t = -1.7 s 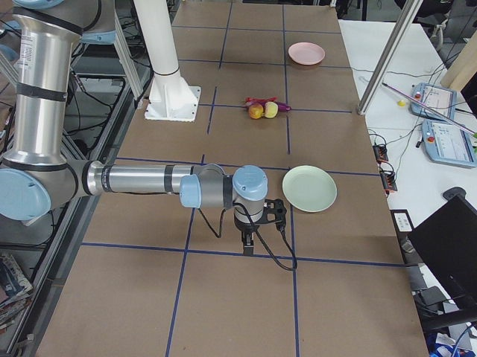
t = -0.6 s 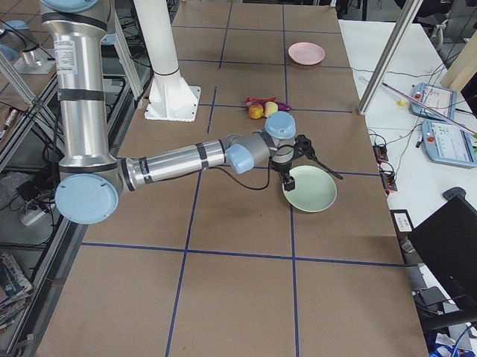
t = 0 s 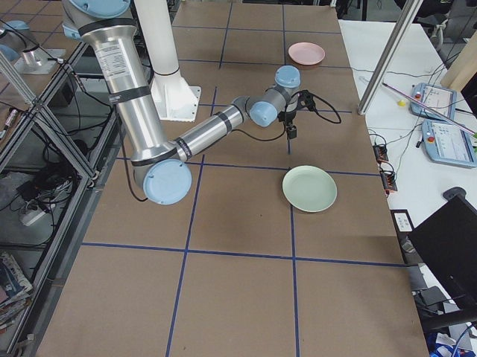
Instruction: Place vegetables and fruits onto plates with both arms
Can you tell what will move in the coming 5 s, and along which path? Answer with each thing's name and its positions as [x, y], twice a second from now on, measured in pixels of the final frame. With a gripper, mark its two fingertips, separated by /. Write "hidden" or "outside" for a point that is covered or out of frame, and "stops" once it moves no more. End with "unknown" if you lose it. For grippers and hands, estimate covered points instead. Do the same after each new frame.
yellow peach: hidden hidden [271, 110] [272, 110] [275, 113] [295, 137] [305, 157] [302, 170] [300, 184] [298, 193] [299, 193]
robot's right gripper: [280, 120]/[288, 136] [281, 96]/[286, 109] [275, 94]/[280, 105] [269, 105]/[273, 115] [274, 106]/[277, 114] [295, 120]/[299, 129] [304, 164]/[313, 175] [300, 177]/[310, 192] [300, 162]/[311, 179] [282, 114]/[286, 129] [263, 97]/[262, 110]

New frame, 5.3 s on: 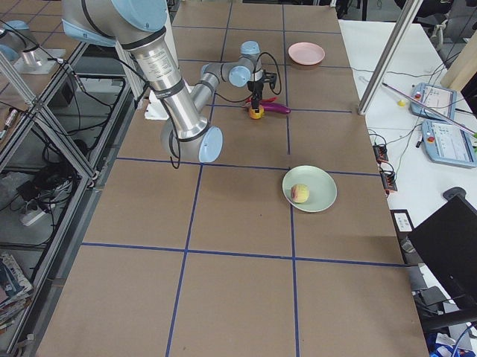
red-yellow pomegranate: [256, 111] [256, 111] [256, 111] [256, 111] [267, 117] [282, 124] [296, 135] [299, 156] [302, 177] hidden hidden
robot's right gripper: [260, 101]/[257, 112] [254, 103]/[252, 113] [255, 101]/[252, 112] [256, 103]/[254, 113] [257, 104]/[255, 113] [272, 105]/[272, 114] [295, 130]/[300, 140] [302, 156]/[309, 168] [304, 160]/[313, 175] [316, 164]/[324, 183] [298, 197]/[306, 220]

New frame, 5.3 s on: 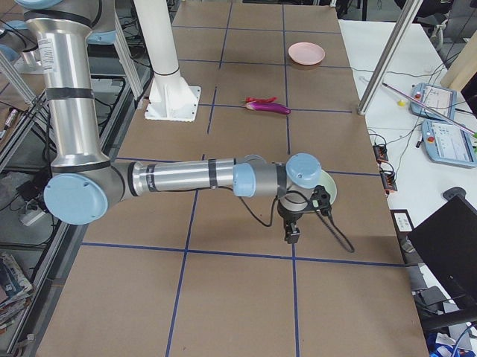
purple eggplant: [268, 107] [268, 107] [268, 107] [268, 107] [268, 107] [268, 107] [286, 83] [303, 60] [305, 58] [307, 56] [309, 54]
robot's left gripper: outside/[272, 5] [271, 33]/[267, 38] [256, 67]/[256, 75] [254, 92]/[255, 102] [255, 101]/[256, 111] [256, 105]/[257, 109] [270, 91]/[271, 94] [289, 61]/[290, 63] [295, 53]/[296, 55] [297, 47]/[298, 54] [291, 51]/[294, 59]
robot's right gripper: [275, 217]/[280, 243] [263, 222]/[266, 248] stops

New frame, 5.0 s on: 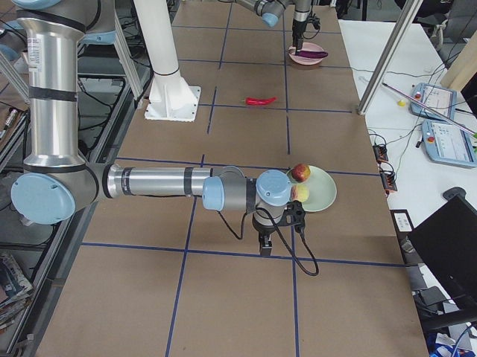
red chili pepper: [260, 100] [260, 100] [260, 100] [261, 100] [264, 98] [267, 96] [280, 82] [296, 65] [308, 52] [306, 57] [306, 58]
robot's left gripper: [291, 51]/[294, 58] [268, 81]/[270, 90] [253, 92]/[254, 102] [249, 97]/[250, 104] [248, 98]/[248, 104] [250, 98]/[251, 101] [275, 75]/[276, 78] [294, 51]/[294, 54] [295, 47]/[295, 53] [296, 33]/[295, 41] [291, 8]/[288, 13]

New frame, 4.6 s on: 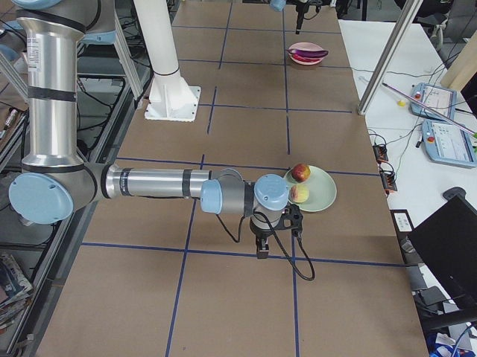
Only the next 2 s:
robot's left gripper: [296, 29]/[295, 37] [289, 5]/[287, 10] outside/[265, 0] outside outside

